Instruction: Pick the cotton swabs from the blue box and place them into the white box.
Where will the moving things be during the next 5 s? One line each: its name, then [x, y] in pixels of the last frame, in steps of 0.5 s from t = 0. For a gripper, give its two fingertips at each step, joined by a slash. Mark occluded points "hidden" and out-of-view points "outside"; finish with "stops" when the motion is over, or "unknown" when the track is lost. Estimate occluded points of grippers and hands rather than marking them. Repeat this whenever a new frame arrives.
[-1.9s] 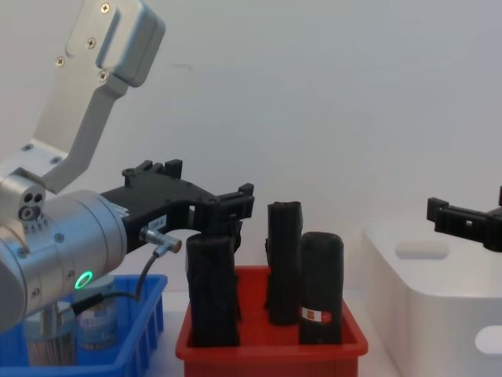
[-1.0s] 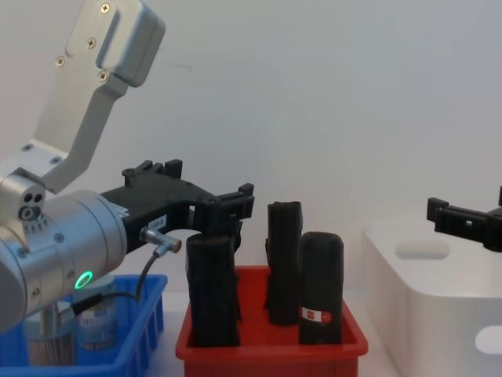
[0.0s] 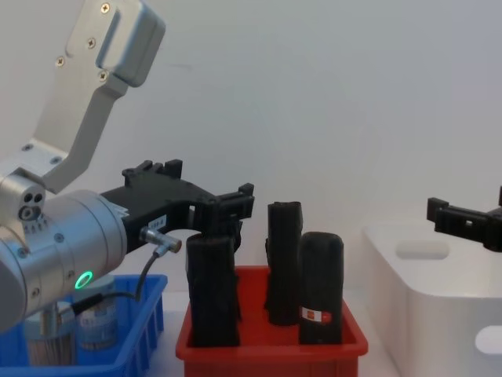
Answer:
black bag roll with red label: [321, 288] [321, 288] [321, 288] [321, 288] [321, 288] [321, 288] [315, 285] [308, 281] [317, 270] [348, 248] [380, 226]
right gripper: [435, 209]/[500, 196] [423, 213]/[491, 198] [412, 217]/[480, 201] [401, 221]/[469, 204] [348, 255]/[403, 230] [296, 289]/[336, 256] [283, 290]/[318, 261] [280, 284]/[311, 260] [291, 268]/[321, 249] [322, 237]/[354, 223] [352, 207]/[388, 198]

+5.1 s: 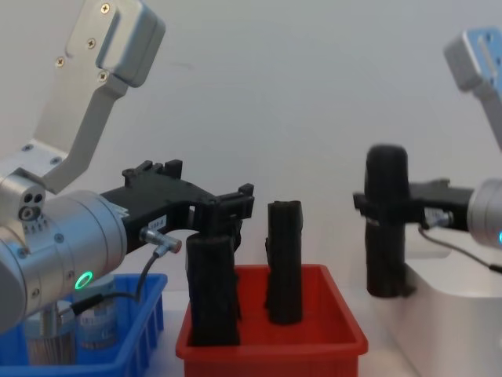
black bag roll with red label: [386, 221] [401, 251] [406, 203] [435, 139] [463, 75] [461, 124] [460, 173] hidden hidden hidden hidden
white plastic box: [453, 298] [465, 297] stops
left gripper: [174, 168]/[247, 192] [174, 168]/[247, 192] [174, 168]/[247, 192] [174, 168]/[247, 192] [174, 168]/[247, 192] [174, 168]/[247, 192] [174, 168]/[247, 192] [169, 169]/[242, 193] [162, 170]/[234, 195] [55, 198]/[127, 224] [0, 237]/[37, 267]
right gripper: [358, 201]/[395, 192] [375, 229]/[409, 222] [382, 181]/[420, 177] [413, 117]/[451, 115] [443, 53]/[482, 53] [438, 83]/[475, 79] [432, 112]/[469, 104] [424, 128]/[470, 115] [415, 134]/[475, 116] stops

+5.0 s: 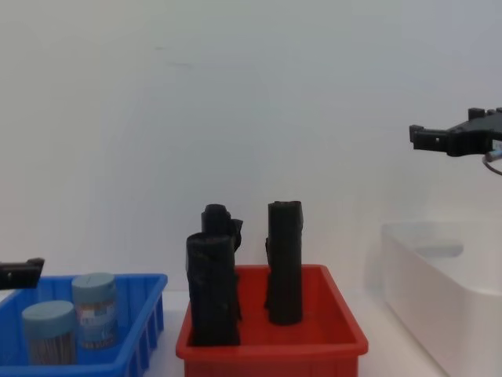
cotton swab jar with blue lid: [50, 342] [50, 342] [50, 342] [50, 342] [50, 341] [51, 341] [55, 330] [73, 274] [106, 185] [170, 103] [225, 90]
left gripper: [0, 237]/[37, 267] [0, 242]/[46, 269] [5, 265]/[65, 288] [19, 290]/[77, 313] [27, 306]/[82, 326] [30, 310]/[80, 329] [35, 304]/[80, 320] [47, 247]/[97, 261] [76, 158]/[130, 174] [139, 76]/[193, 92] [196, 60]/[250, 79]
right gripper: [415, 134]/[475, 116] [415, 134]/[475, 116] [415, 134]/[475, 116] [415, 134]/[475, 116] [415, 134]/[475, 116] [415, 134]/[475, 116] [415, 134]/[475, 116] [410, 134]/[470, 115] [380, 136]/[435, 112] [328, 144]/[376, 112] [269, 163]/[310, 122]

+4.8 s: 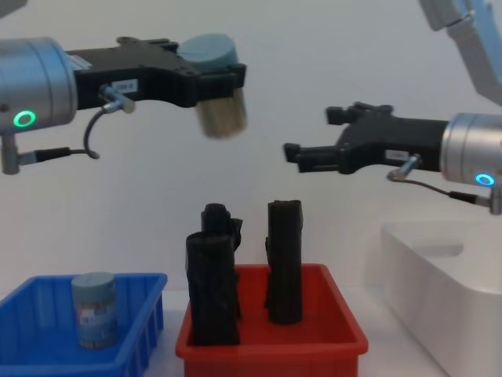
cotton swab jar with blue lid: [216, 86] [238, 97] [243, 104] [243, 109] [242, 113] [240, 116] [239, 117] [248, 123] [304, 138] [382, 145] [464, 167]
left gripper: [186, 57]/[239, 75] [210, 63]/[265, 86] [216, 69]/[269, 94] [216, 75]/[269, 100] [215, 79]/[268, 104] [214, 80]/[267, 105] [212, 79]/[269, 106] [213, 76]/[271, 110] stops
right gripper: [290, 152]/[334, 115] [236, 179]/[274, 131] [224, 190]/[263, 137] [218, 186]/[257, 132] [217, 179]/[253, 130] [219, 171]/[249, 132] [220, 168]/[247, 134] [229, 173]/[256, 138] [281, 181]/[313, 153] [351, 183]/[388, 166] [427, 200]/[467, 190]

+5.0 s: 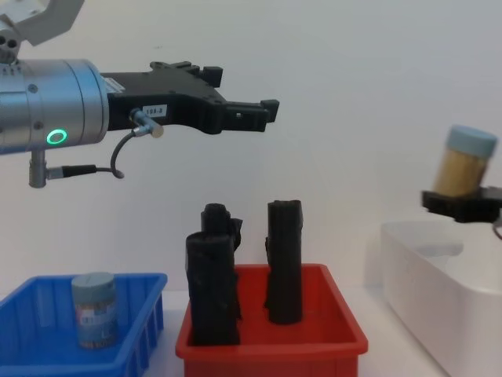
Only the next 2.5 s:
cotton swab jar with blue lid: [464, 167] [499, 188] [495, 159] [466, 217] [443, 263] [443, 263]
right gripper: [427, 200]/[467, 190] [468, 216]/[500, 210] [461, 185]/[500, 180] [455, 176]/[500, 172] [450, 169]/[500, 165] [450, 168]/[500, 164]

